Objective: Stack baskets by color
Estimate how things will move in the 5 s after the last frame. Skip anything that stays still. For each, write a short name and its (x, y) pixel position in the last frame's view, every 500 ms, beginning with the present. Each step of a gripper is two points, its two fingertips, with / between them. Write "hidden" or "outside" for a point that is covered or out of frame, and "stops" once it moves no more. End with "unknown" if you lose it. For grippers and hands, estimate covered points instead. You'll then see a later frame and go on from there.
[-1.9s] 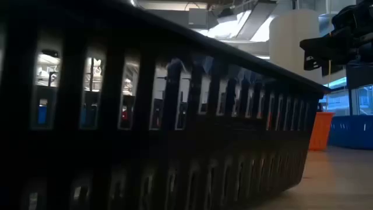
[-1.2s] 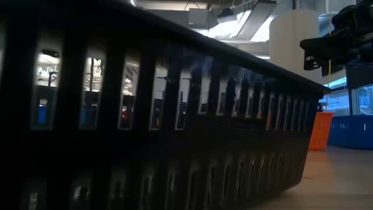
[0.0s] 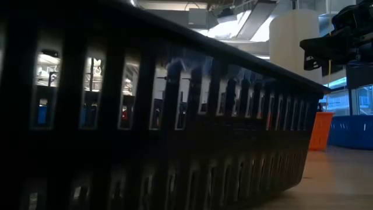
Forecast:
robot's left gripper: (75, 39)/(75, 39) (80, 1)/(80, 1) outside outside (85, 0)/outside (87, 22)/(89, 17) (81, 45)/(84, 40) (76, 71)/(78, 69) (73, 73)/(75, 70) (72, 92)/(75, 90) (74, 108)/(76, 108)

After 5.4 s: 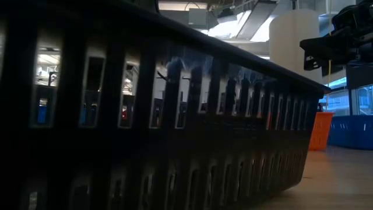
blue slotted plastic basket: (61, 115) (61, 115) (61, 115) (63, 107) (68, 91) (76, 76) (95, 64) (97, 57) (96, 54) stops
robot's left gripper: (81, 108)/(84, 110) (79, 112)/(82, 114) (80, 120)/(82, 122) (79, 129)/(80, 131) (78, 119)/(78, 119) (102, 70)/(102, 70) (122, 41)/(122, 41) (117, 44)/(117, 44) (109, 46)/(109, 46) (102, 47)/(102, 47) (102, 47)/(102, 47)
robot's right gripper: (300, 44)/(299, 44) (300, 44)/(299, 44) (300, 44)/(299, 44) (300, 44)/(299, 44) (300, 44)/(299, 44) (300, 44)/(299, 44) (300, 41)/(299, 41) (308, 28)/(308, 29) (323, 34)/(323, 35) (328, 29)/(329, 30) (321, 24)/(324, 30)

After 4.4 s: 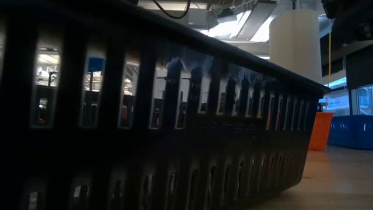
blue slotted plastic basket: (96, 51) (96, 51) (96, 51) (96, 51) (96, 51) (96, 51) (96, 51) (95, 52) (91, 54) (82, 58) (77, 73)
robot's left gripper: (101, 47)/(101, 47) (102, 47)/(102, 47) (102, 47)/(102, 47) (102, 47)/(102, 47) (102, 47)/(102, 47) (102, 48)/(102, 48) (102, 48)/(102, 48) (101, 47)/(101, 47) (101, 47)/(101, 47) (94, 45)/(94, 45) (94, 67)/(94, 67)
robot's right gripper: (331, 29)/(331, 30) (322, 24)/(324, 29) (306, 17)/(311, 25) (307, 37)/(314, 43) (322, 64)/(331, 66) (313, 77)/(322, 78) (317, 92)/(326, 93) (319, 111)/(329, 112) (323, 117)/(333, 116) (322, 115)/(331, 115) (311, 106)/(319, 107)

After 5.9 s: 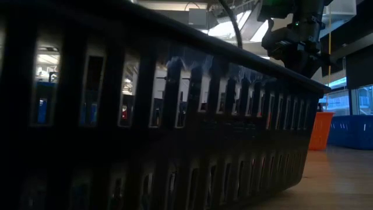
blue slotted plastic basket: (358, 132) (358, 132) (358, 132) (358, 132) (358, 132) (357, 130) (356, 126) (330, 96) (289, 58) (259, 46) (221, 33)
robot's left gripper: (81, 115)/(81, 115) (83, 115)/(82, 115) (96, 83)/(97, 80) (113, 51)/(115, 48) (116, 48)/(118, 44) (117, 48)/(118, 44) (115, 48)/(117, 44) (114, 48)/(115, 45) (118, 43)/(116, 42) (133, 22)/(128, 22) (152, 11)/(149, 12)
robot's right gripper: (292, 89)/(298, 91) (292, 89)/(299, 91) (320, 91)/(327, 91) (328, 108)/(337, 108) (334, 131)/(343, 131) (348, 143)/(357, 143) (344, 143)/(344, 143) (323, 100)/(323, 100) (277, 55)/(277, 55) (266, 61)/(266, 61) (237, 41)/(237, 41)

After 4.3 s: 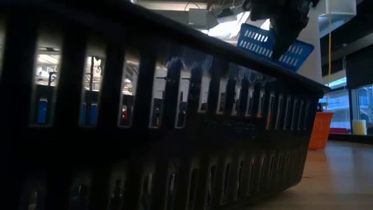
blue slotted plastic basket: (274, 51) (236, 38) (198, 26) (160, 13) hidden (86, 63) (88, 64) (85, 65) (80, 67) (78, 69) (88, 73)
robot's left gripper: (125, 29)/(121, 28) (147, 19)/(143, 20) outside outside outside outside outside outside outside stops
robot's right gripper: (274, 60)/(274, 60) (252, 59)/(252, 59) (203, 17)/(203, 17) (148, 8)/(148, 8) outside (50, 24)/(50, 24) (54, 35)/(54, 36) (56, 37)/(61, 42) (60, 40)/(61, 42) (66, 24)/(66, 25) (83, 42)/(84, 42)

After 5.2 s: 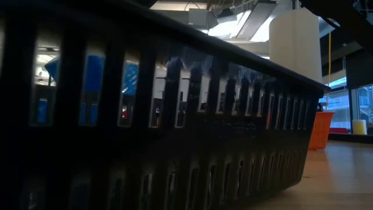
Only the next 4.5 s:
blue slotted plastic basket: (69, 113) (69, 113) (69, 113) (69, 113) (69, 113) (69, 113) (69, 113) (66, 114) (63, 114) (61, 115)
blue slotted plastic basket: (92, 75) (79, 73) (71, 71) (71, 71) (71, 71) (67, 78) (65, 87) (63, 96) (61, 105) (60, 111)
robot's right gripper: (82, 40)/(86, 44) (71, 29)/(77, 35) (76, 31)/(80, 37) (115, 46)/(119, 50) (130, 63)/(134, 66) (110, 50)/(113, 55) (104, 48)/(107, 53) (82, 68)/(85, 73) (96, 56)/(99, 60) (179, 41)/(181, 43)

